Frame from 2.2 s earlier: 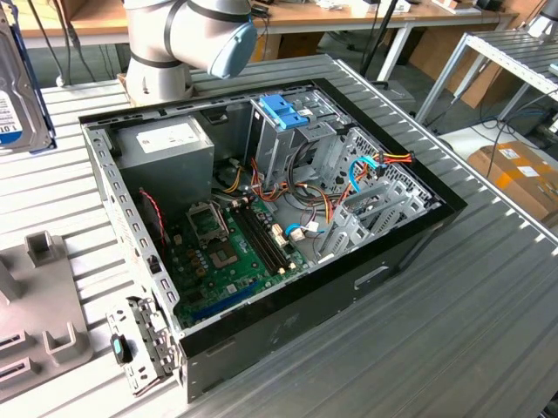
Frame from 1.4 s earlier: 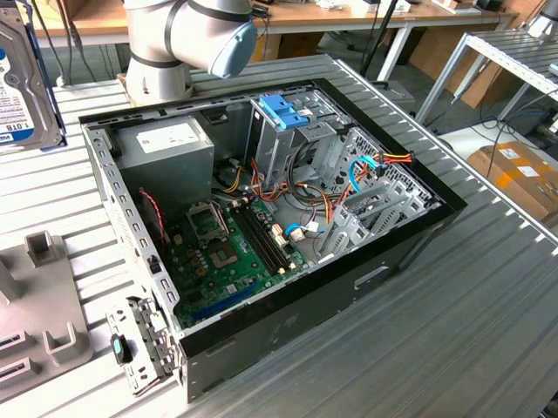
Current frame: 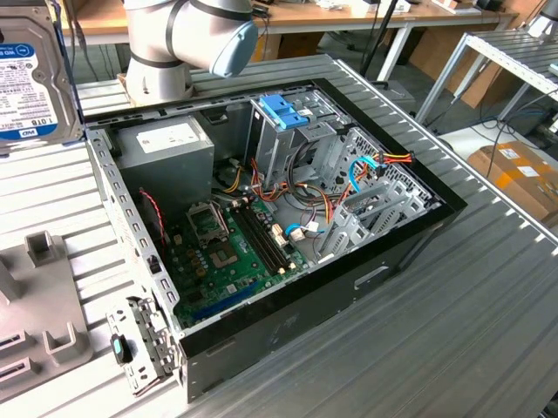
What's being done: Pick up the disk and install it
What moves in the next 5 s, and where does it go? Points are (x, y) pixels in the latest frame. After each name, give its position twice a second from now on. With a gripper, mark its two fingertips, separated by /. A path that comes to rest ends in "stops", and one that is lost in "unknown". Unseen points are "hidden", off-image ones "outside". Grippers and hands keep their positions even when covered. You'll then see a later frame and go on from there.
hard disk in blue caddy: (12, 75) (17, 73) (23, 72) (29, 71) (35, 70) (42, 69) (49, 68) (57, 67) (65, 66) (73, 65) (80, 64)
gripper: outside outside/(2, 45) (8, 31)/(12, 44) (16, 30)/(20, 43) (23, 29)/(28, 42) (31, 29)/(35, 41) (38, 28)/(43, 41) (48, 27)/(53, 39) (57, 26)/(63, 38) (64, 25)/(70, 37) (72, 24)/(78, 36)

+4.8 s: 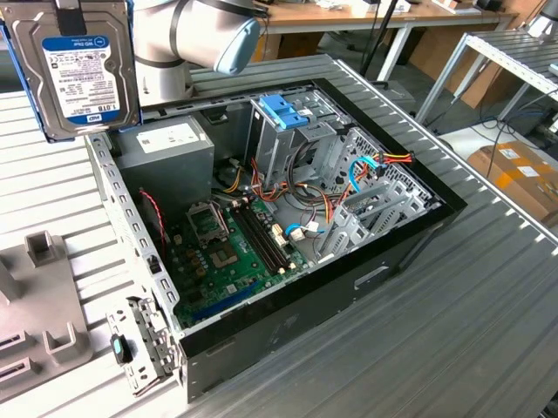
hard disk in blue caddy: (78, 64) (84, 64) (91, 63) (97, 62) (101, 61) (102, 61) (106, 60) (118, 59) (134, 57) (149, 56) (164, 54)
gripper: (69, 25)/(75, 36) (76, 24)/(82, 35) (85, 22)/(91, 34) (90, 22)/(97, 33) (95, 21)/(102, 32) (96, 21)/(103, 32) (99, 21)/(106, 32) (109, 20)/(116, 31) (130, 19)/(137, 30) (146, 18)/(154, 28) (162, 17)/(170, 27)

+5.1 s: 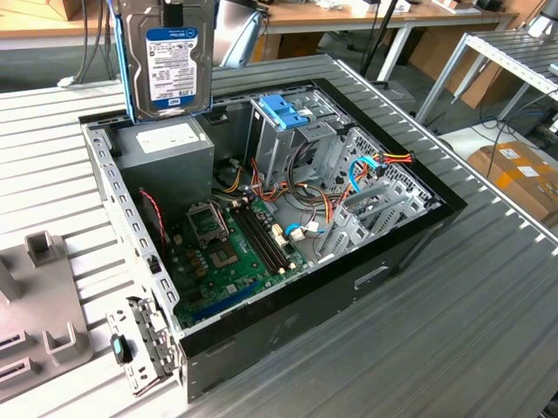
hard disk in blue caddy: (167, 54) (182, 53) (200, 51) (221, 49) (234, 47) (247, 46) (257, 45) (269, 43) (280, 42) (295, 41) (309, 41)
gripper: (166, 16)/(175, 26) (183, 15)/(191, 25) (198, 14)/(207, 23) (223, 12)/(232, 21) (235, 11)/(244, 20) (248, 10)/(258, 19) (259, 9)/(269, 18) (274, 8)/(284, 16) (287, 7)/(297, 15) (299, 6)/(309, 14) (311, 5)/(321, 13)

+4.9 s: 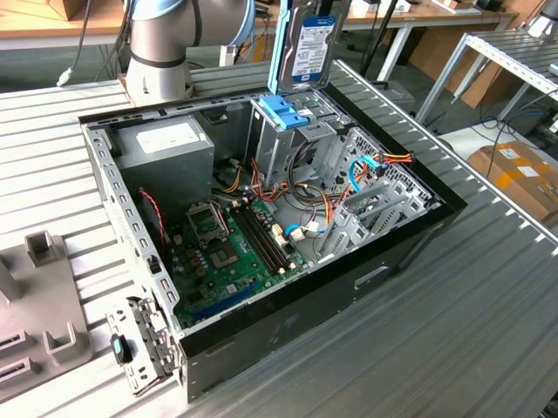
hard disk in blue caddy: (308, 40) (313, 44) (319, 48) (326, 54) (335, 62) (345, 72) (352, 78) (357, 83) (363, 88) (367, 91) (370, 95)
gripper: (311, 5)/(321, 13) (316, 9)/(326, 17) (322, 13)/(333, 21) (331, 20)/(342, 28) (342, 28)/(354, 37) (353, 37)/(366, 46) (360, 42)/(372, 51) (365, 45)/(378, 55) (371, 50)/(384, 59) (375, 53)/(389, 63) (383, 59)/(397, 69)

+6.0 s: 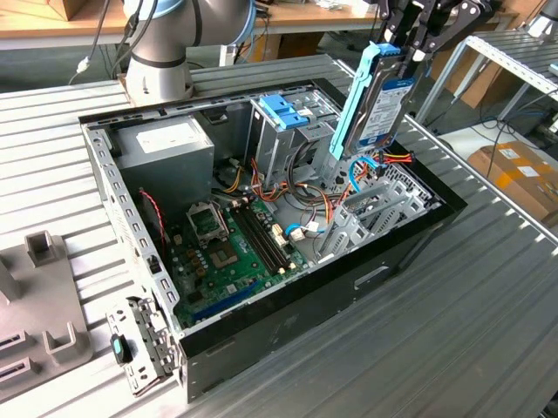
hard disk in blue caddy: (378, 102) (379, 102) (384, 106) (389, 112) (396, 118) (404, 125) (412, 132) (418, 139) (415, 143) (412, 147) (408, 150)
gripper: (390, 64)/(404, 75) (391, 65)/(405, 75) (396, 68)/(411, 79) (402, 73)/(417, 84) (408, 78)/(424, 89) (417, 85)/(433, 96) (426, 91)/(442, 103) (435, 98)/(452, 111) (435, 100)/(452, 113) (431, 105)/(447, 118) (428, 109)/(445, 122)

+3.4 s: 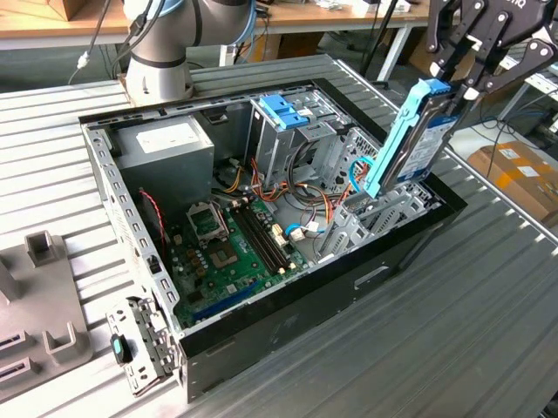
hard disk in blue caddy: (418, 138) (415, 142) (412, 146) (409, 149) (404, 151) (399, 152) (396, 154) (394, 156) stops
gripper: (435, 98)/(451, 111) (435, 100)/(452, 112) (432, 104)/(448, 117) (428, 109)/(445, 122) (423, 109)/(440, 122) (416, 111)/(432, 124) (415, 114)/(431, 127) (413, 118)/(428, 131) stops

